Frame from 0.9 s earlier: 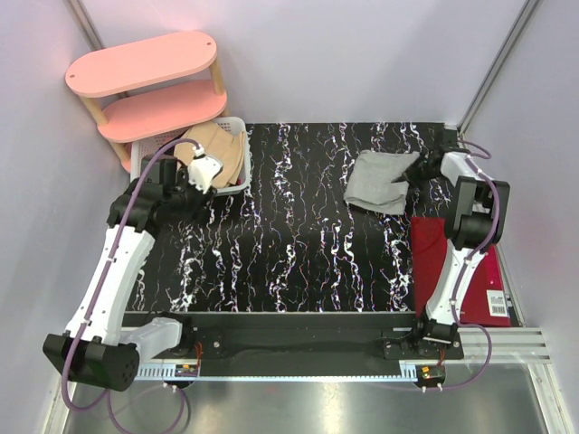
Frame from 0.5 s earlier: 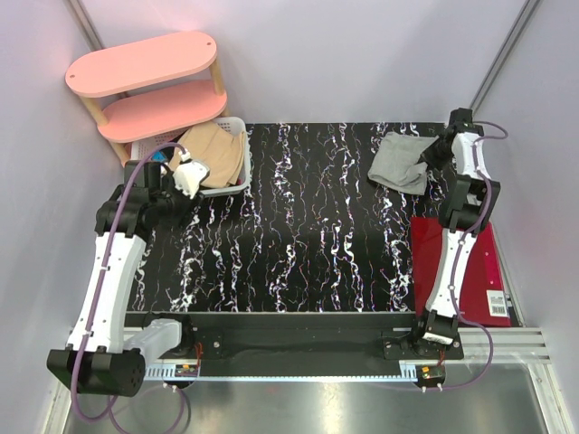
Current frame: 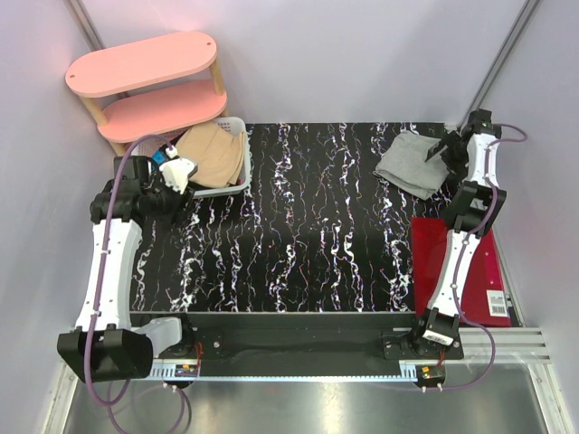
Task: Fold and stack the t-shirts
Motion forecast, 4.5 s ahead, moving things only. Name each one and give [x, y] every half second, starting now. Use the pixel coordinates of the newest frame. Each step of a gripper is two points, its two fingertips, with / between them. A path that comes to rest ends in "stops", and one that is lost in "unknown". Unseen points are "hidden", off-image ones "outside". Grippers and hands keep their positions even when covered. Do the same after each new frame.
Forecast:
folded gray t-shirt: [414, 164] [414, 164] [414, 164] [414, 164] [414, 164] [423, 158] [428, 156] stops
robot's left gripper: [174, 208]/[187, 216] [175, 206]/[188, 214] [169, 205]/[183, 213] [167, 205]/[181, 213] [164, 204]/[178, 213] [159, 206]/[174, 215] [160, 204]/[174, 213] [160, 204]/[175, 212] [162, 207]/[177, 214] [162, 204]/[180, 212]
robot's right gripper: [427, 162]/[443, 181] [429, 124]/[449, 144] [373, 162]/[393, 178] [387, 184]/[408, 200] [416, 178]/[434, 196] [427, 171]/[445, 189] [428, 165]/[446, 184] [408, 135]/[426, 154] [401, 162]/[418, 180] [358, 123]/[385, 135]

